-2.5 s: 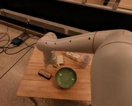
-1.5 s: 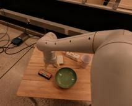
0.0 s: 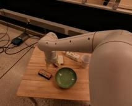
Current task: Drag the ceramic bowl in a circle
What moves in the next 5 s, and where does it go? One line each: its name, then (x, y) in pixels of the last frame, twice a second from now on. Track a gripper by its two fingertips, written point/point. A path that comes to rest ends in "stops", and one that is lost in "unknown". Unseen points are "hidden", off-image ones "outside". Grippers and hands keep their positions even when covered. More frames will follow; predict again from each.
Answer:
green ceramic bowl: (66, 78) (66, 78) (66, 78) (66, 78) (68, 79) (72, 80) (76, 80) (68, 77) (59, 76) (61, 83) (73, 85)
robot's right gripper: (48, 69)/(60, 67) (51, 72)/(63, 70) (52, 77)/(64, 75) (52, 82)/(63, 80) (57, 83)/(60, 83) (60, 84)/(61, 84) (65, 79)/(66, 79) (60, 74)/(61, 74) (48, 78)/(49, 78) (50, 83)/(51, 83) (62, 82)/(63, 82)

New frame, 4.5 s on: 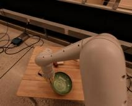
green ceramic bowl: (61, 83) (73, 85) (78, 79) (74, 78) (67, 78) (61, 78) (70, 84) (76, 88) (73, 81) (70, 75) (66, 78)
robot's right gripper: (50, 83)/(51, 83) (62, 82)/(63, 82) (68, 76)/(69, 76) (66, 74)/(66, 73) (56, 74)/(57, 74) (50, 80)/(51, 80) (56, 86)/(57, 86) (67, 85)/(68, 85) (70, 79)/(71, 79) (62, 75)/(63, 75) (51, 79)/(52, 78)

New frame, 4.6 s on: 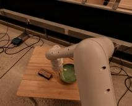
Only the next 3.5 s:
green ceramic bowl: (70, 74) (66, 79) (62, 85) (71, 86) (76, 81) (74, 79) (72, 78) (71, 77)
robot's right gripper: (60, 76)/(60, 75) (49, 80)/(50, 80) (50, 86)/(51, 86) (60, 84)/(61, 84) (62, 81)/(68, 80) (58, 79)/(69, 76) (58, 80)/(68, 75) (55, 79)/(65, 73)

